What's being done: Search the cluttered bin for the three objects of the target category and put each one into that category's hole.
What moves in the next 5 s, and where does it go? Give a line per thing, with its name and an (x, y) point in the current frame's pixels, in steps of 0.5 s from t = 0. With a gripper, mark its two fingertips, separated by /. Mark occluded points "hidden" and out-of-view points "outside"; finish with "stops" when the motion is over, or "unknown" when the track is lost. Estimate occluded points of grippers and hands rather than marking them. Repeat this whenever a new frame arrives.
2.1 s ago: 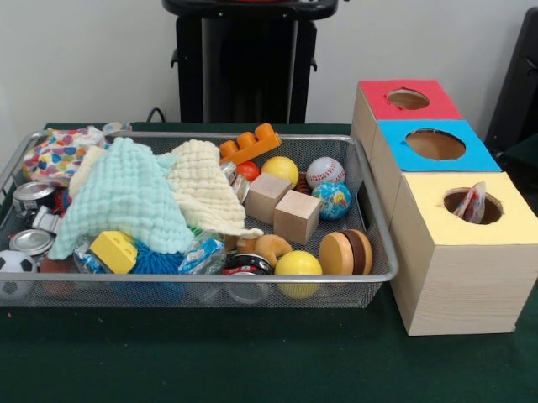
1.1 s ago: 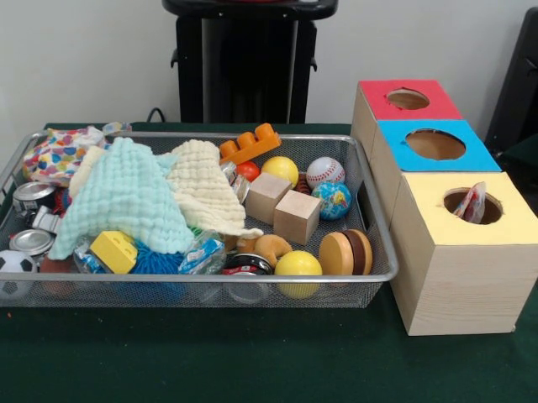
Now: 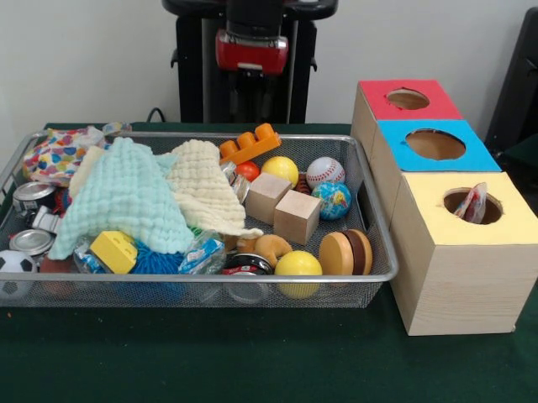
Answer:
gripper: (256, 108)/(230, 105) (292, 117)/(269, 117) (279, 35)/(256, 36) (247, 17)/(223, 17) (217, 17)/(192, 16) (184, 30)/(159, 28) (160, 44)/(136, 44) (90, 5)/(67, 0) outside (80, 40)/(56, 38) (117, 63)/(94, 64)

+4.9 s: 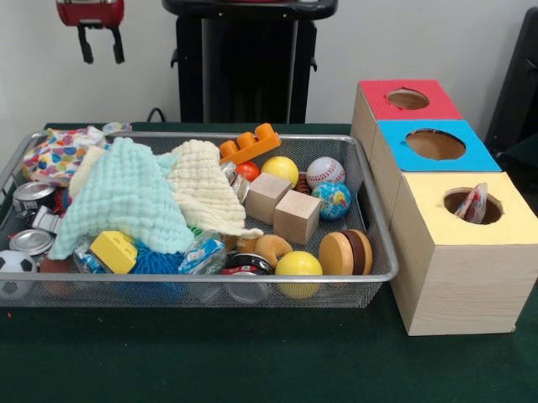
gripper: (113, 62)/(90, 63) (132, 65)/(111, 66) (129, 75)/(109, 76) (118, 83)/(98, 83) (113, 91)/(93, 91) (109, 100)/(91, 100) (87, 101)/(70, 99) (60, 107)/(44, 104) (55, 123)/(37, 120) (68, 147)/(50, 146) (81, 165)/(63, 164)

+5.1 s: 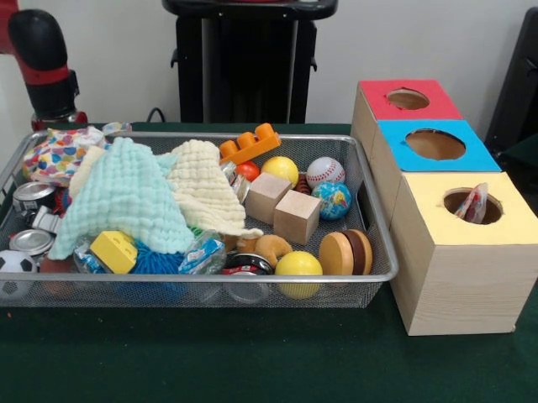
colorful polka-dot wrapper: (71, 155) (71, 155) (71, 155) (71, 155) (71, 155) (71, 155) (71, 155) (71, 155) (72, 156) (76, 162) (80, 167)
gripper: (82, 167)/(64, 167) (58, 148)/(38, 147) (24, 95)/(1, 92) (37, 60)/(12, 55) (69, 55)/(43, 52) (88, 60)/(62, 58) (83, 85)/(55, 84) (59, 115)/(29, 114) (76, 140)/(47, 141) (105, 173)/(77, 175) (110, 189)/(82, 191)

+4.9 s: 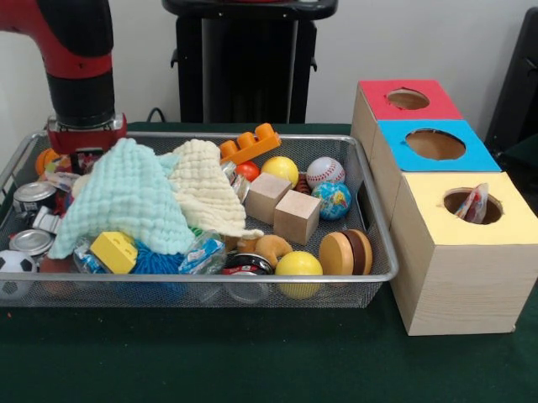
colorful polka-dot wrapper: (82, 168) (75, 165) (59, 145) (62, 59) (127, 10) (258, 14) (341, 34) (363, 59) (409, 76) (465, 101) (481, 137)
gripper: (111, 189)/(83, 191) (97, 185)/(77, 186) (64, 158)/(64, 158) (61, 71)/(61, 71) (111, 7)/(111, 7) (247, 8)/(247, 8) (344, 33)/(344, 33) (358, 56)/(358, 56) (403, 74)/(403, 74) (468, 101)/(468, 101) (484, 133)/(484, 133)

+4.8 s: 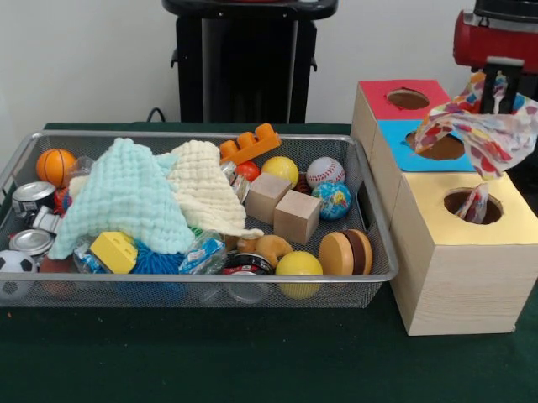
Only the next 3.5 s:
colorful polka-dot wrapper: (482, 127) (480, 159) (477, 190) (475, 205) (472, 203) (468, 206) (466, 210) (467, 213)
gripper: (485, 129)/(485, 129) (482, 149)/(482, 149) (481, 197)/(481, 197) (473, 216)/(473, 216) (470, 211)/(470, 211) (458, 236)/(458, 236) (456, 256)/(456, 256) (456, 258)/(456, 258)

